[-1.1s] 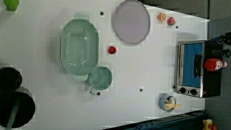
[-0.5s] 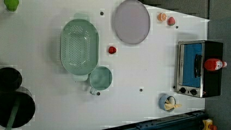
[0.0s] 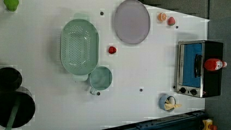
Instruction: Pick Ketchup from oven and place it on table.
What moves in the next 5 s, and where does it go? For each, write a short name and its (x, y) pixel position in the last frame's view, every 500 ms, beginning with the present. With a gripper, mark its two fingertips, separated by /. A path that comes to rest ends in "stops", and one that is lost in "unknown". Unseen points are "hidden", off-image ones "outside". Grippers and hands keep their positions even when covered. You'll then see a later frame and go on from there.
red ketchup bottle: (215, 65) (215, 65) (215, 65) (215, 65) (215, 65) (220, 64) (227, 55) (218, 41) (179, 52) (163, 59) (155, 66)
black robot gripper: outside outside (224, 56)/(225, 73) (221, 58)/(221, 72) (218, 59)/(218, 72) (221, 58)/(221, 71) (224, 49)/(226, 58) (211, 38)/(215, 38) (170, 53)/(173, 51) (155, 59)/(158, 57) (150, 64)/(153, 63)

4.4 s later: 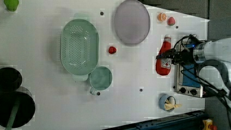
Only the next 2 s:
red ketchup bottle: (164, 58) (157, 65) (150, 71) stops
black robot gripper: (156, 59)/(159, 56) (151, 63)/(154, 62) (149, 66)/(152, 66) (178, 50)/(184, 62) outside

